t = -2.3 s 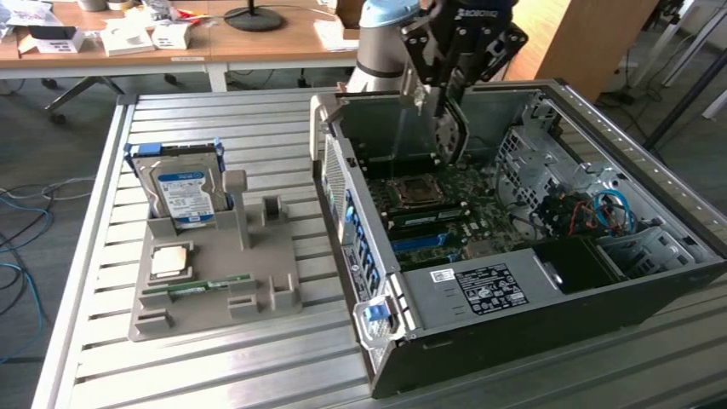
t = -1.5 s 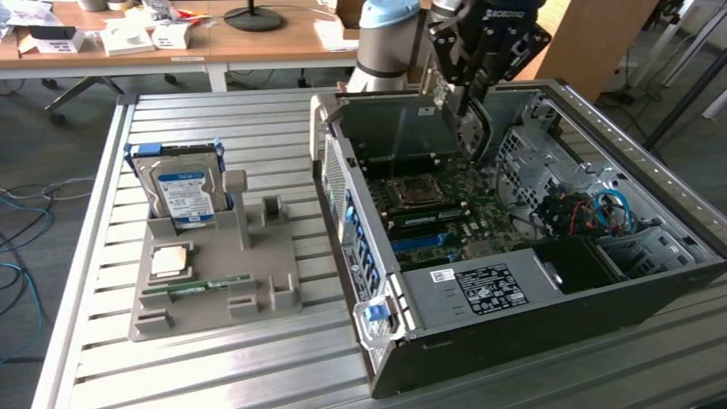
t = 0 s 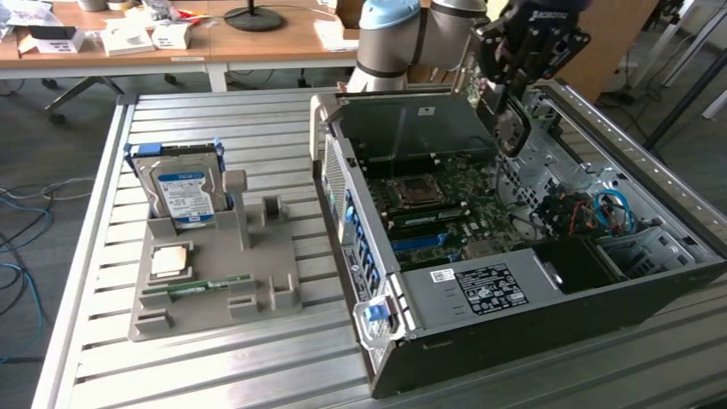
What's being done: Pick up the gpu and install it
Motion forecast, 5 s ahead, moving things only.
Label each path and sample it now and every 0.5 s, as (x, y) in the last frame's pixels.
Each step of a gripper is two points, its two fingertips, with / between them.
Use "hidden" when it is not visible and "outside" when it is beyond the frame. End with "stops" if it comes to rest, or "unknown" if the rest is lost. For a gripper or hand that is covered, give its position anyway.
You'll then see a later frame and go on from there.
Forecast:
graphics card with black fan: (498, 105) (506, 104) (513, 103) (521, 102) stops
black two-finger gripper: (498, 112)/(505, 110) (506, 112)/(513, 110) (513, 112)/(521, 109) (521, 111)/(529, 109) stops

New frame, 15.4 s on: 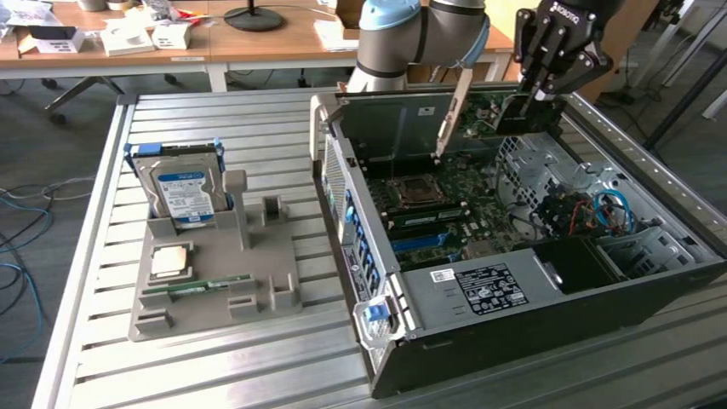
graphics card with black fan: (505, 112) (505, 113) (505, 114) (505, 115) (505, 117) (504, 118) (502, 123) (500, 127) (498, 131) stops
black two-finger gripper: (525, 115)/(521, 110) (525, 116)/(521, 111) (526, 117)/(521, 112) (525, 118)/(521, 113) (525, 119)/(520, 114) (524, 120)/(519, 116) (521, 125)/(517, 120) (519, 129)/(515, 124) (518, 132)/(513, 128) (517, 136)/(512, 131) (515, 138)/(511, 134)

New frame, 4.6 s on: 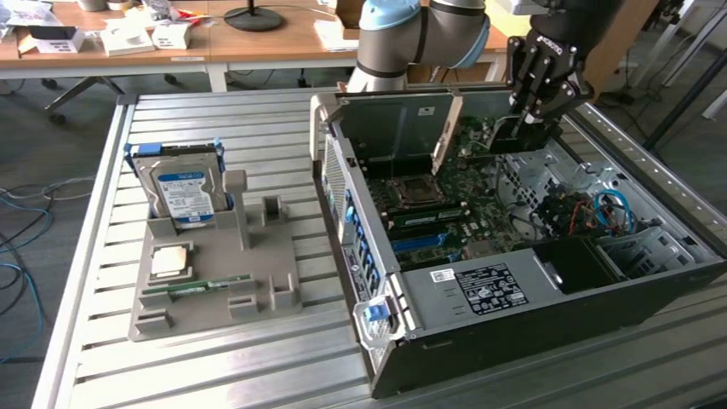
graphics card with black fan: (498, 134) (497, 136) (496, 138) (496, 139) (495, 141) (494, 143) (493, 145) (492, 148) stops
black two-finger gripper: (517, 136)/(512, 132) (515, 138)/(511, 134) (514, 140)/(510, 135) (514, 141)/(509, 137) (513, 143)/(508, 139) (512, 145)/(507, 140) (511, 147)/(506, 143) (509, 150)/(504, 146) stops

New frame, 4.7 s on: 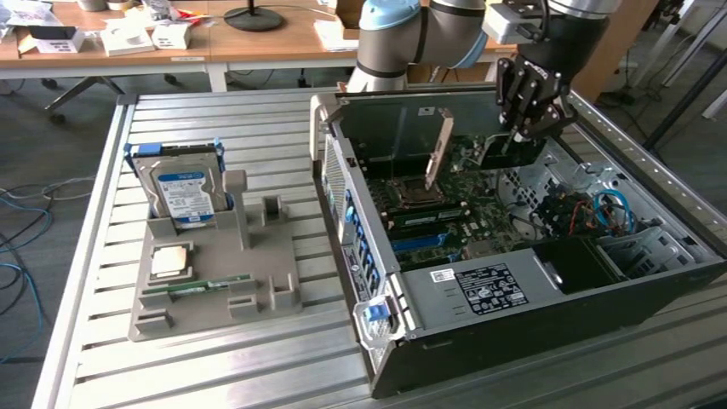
graphics card with black fan: (490, 151) (487, 152) (485, 153) (483, 153) (483, 153) (483, 153) (482, 154) (480, 158) (478, 161) (476, 165) (474, 168)
black two-finger gripper: (507, 153)/(502, 149) (505, 154)/(500, 150) (502, 155)/(498, 150) (500, 156)/(496, 151) (500, 156)/(495, 151) (500, 156)/(495, 151) (499, 156)/(495, 152) (497, 160)/(493, 155) (495, 164)/(491, 159) (494, 167)/(489, 163) (492, 171)/(488, 167)

